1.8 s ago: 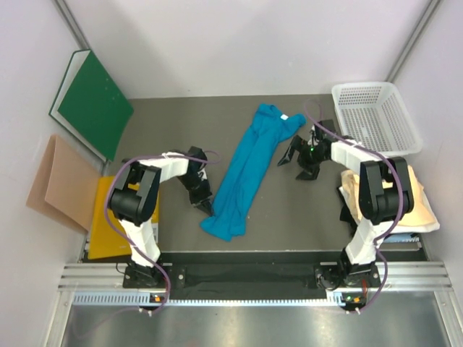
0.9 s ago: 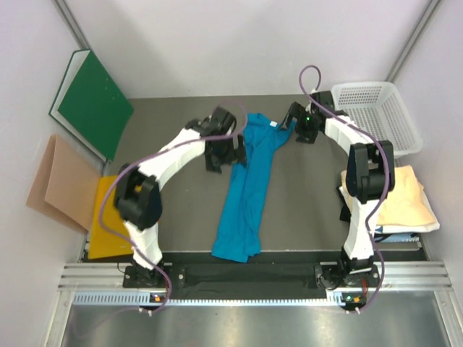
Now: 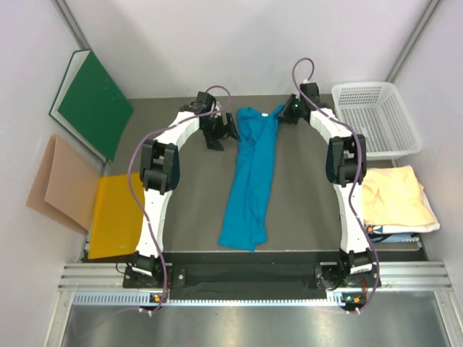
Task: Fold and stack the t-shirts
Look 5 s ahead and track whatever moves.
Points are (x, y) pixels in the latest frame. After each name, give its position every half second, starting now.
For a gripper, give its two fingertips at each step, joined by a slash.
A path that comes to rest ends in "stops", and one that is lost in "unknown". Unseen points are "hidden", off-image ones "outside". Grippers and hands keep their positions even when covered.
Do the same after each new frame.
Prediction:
teal t-shirt: (252, 177) (252, 176) (252, 176) (252, 176) (252, 176) (253, 177) (259, 181) (262, 184) stops
robot's left gripper: (224, 149)/(240, 141) (224, 151)/(241, 142) (219, 164)/(237, 156) (209, 188)/(228, 180) (202, 191)/(222, 182) (199, 196)/(220, 187) (205, 202)/(226, 193) (214, 205)/(235, 197) (213, 206)/(235, 199) (212, 207)/(234, 200) (227, 207)/(249, 203)
robot's right gripper: (274, 117)/(276, 119) (272, 111)/(287, 122) (279, 143)/(298, 151) (268, 221)/(283, 221) (262, 241)/(275, 240) (259, 237)/(260, 237) (286, 237)/(286, 237) (299, 243)/(300, 243) (276, 245)/(287, 240) (268, 239)/(286, 229) (279, 247)/(290, 243)

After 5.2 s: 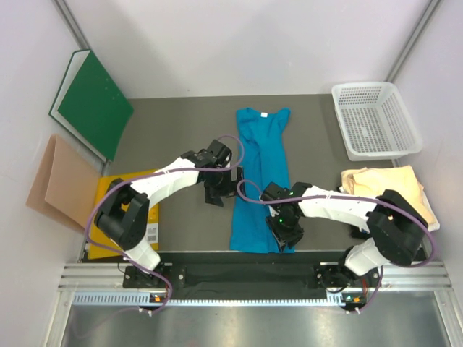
teal t-shirt: (262, 184) (262, 184) (262, 184) (262, 184) (262, 184) (262, 183) (263, 177) (262, 166) (260, 155) stops
robot's left gripper: (224, 205)/(246, 201) (203, 190)/(226, 183) (194, 192)/(217, 183) (198, 202)/(220, 192) (213, 230)/(235, 223) (227, 251)/(244, 246) (238, 243)/(238, 243) (241, 197)/(241, 197) (240, 165)/(240, 165) (221, 157)/(242, 151) (216, 190)/(236, 183)
robot's right gripper: (281, 250)/(288, 247) (276, 242)/(277, 242) (268, 248)/(269, 248) (258, 236)/(277, 223) (284, 234)/(307, 237) (281, 247)/(297, 252) (285, 244)/(285, 244) (278, 203)/(278, 203) (279, 168)/(279, 168) (276, 149)/(284, 151) (284, 171)/(299, 176)

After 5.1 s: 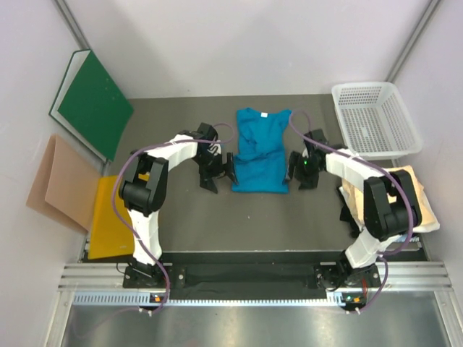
teal t-shirt: (261, 152) (261, 154) (261, 157) (263, 159) (265, 158) (263, 155) (264, 150) (264, 146) (261, 147) (265, 164) (270, 176)
robot's left gripper: (218, 192)/(238, 184) (229, 189)/(245, 183) (242, 191)/(242, 191) (240, 195)/(240, 195) (253, 154)/(253, 154) (246, 135)/(246, 135) (220, 139)/(231, 124) (221, 156)/(233, 142) (218, 157)/(231, 144) (217, 158)/(231, 146) (217, 160)/(231, 148)
robot's right gripper: (284, 182)/(299, 187) (273, 185)/(284, 192) (279, 188)/(279, 188) (286, 198)/(286, 198) (284, 160)/(285, 160) (278, 136)/(279, 137) (278, 122)/(296, 131) (278, 144)/(296, 155) (269, 141)/(274, 144) (279, 168)/(280, 168) (277, 158)/(302, 159)

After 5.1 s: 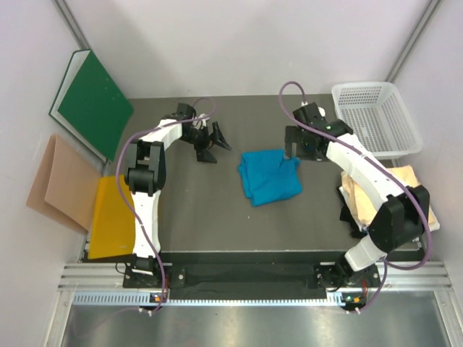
teal t-shirt: (270, 176) (270, 176) (270, 176) (270, 176) (262, 176) (253, 174) (247, 171) (246, 170) (238, 166) (230, 163) (234, 163)
stack of folded shirts: (388, 203) (388, 203) (390, 204) (390, 204) (355, 193) (322, 182) (315, 180) stops
robot's left gripper: (217, 161)/(231, 149) (219, 163)/(232, 150) (219, 163)/(232, 150) (219, 163)/(232, 150) (219, 163)/(232, 150) (213, 166)/(228, 154) (213, 174)/(228, 163) (231, 182)/(231, 181) (216, 175)/(217, 175) (213, 175)/(213, 175) (210, 177)/(217, 172)
robot's right gripper: (290, 157)/(317, 159) (326, 193)/(349, 185) (344, 210)/(360, 199) (360, 210)/(361, 209) (316, 194)/(317, 193) (287, 185)/(288, 184) (273, 183)/(288, 175) (264, 142)/(286, 139) (243, 167)/(262, 165) (237, 163)/(253, 164) (246, 164)/(247, 164)

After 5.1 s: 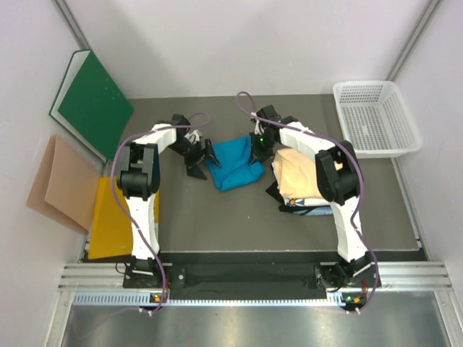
teal t-shirt: (235, 163) (256, 153) (289, 164) (305, 170) (308, 170) (309, 171) (309, 171) (314, 175) (338, 186) (377, 202) (386, 204)
stack of folded shirts: (313, 181) (313, 181) (313, 181) (313, 181) (313, 181) (313, 181) (313, 181) (318, 184) (343, 195) (380, 211) (388, 214)
robot's left gripper: (206, 178)/(220, 167) (183, 172)/(199, 159) (184, 172)/(200, 159) (185, 172)/(200, 159) (186, 173)/(201, 159) (186, 173)/(202, 159) (187, 174)/(202, 160) stops
robot's right gripper: (251, 164)/(251, 164) (261, 142)/(262, 142) (311, 159)/(311, 159) (326, 183)/(327, 183) (329, 154)/(359, 157) (278, 151)/(278, 151) (261, 157)/(261, 157) (276, 177)/(277, 177) (301, 189)/(301, 189) (340, 200)/(340, 200) (322, 188)/(348, 186)

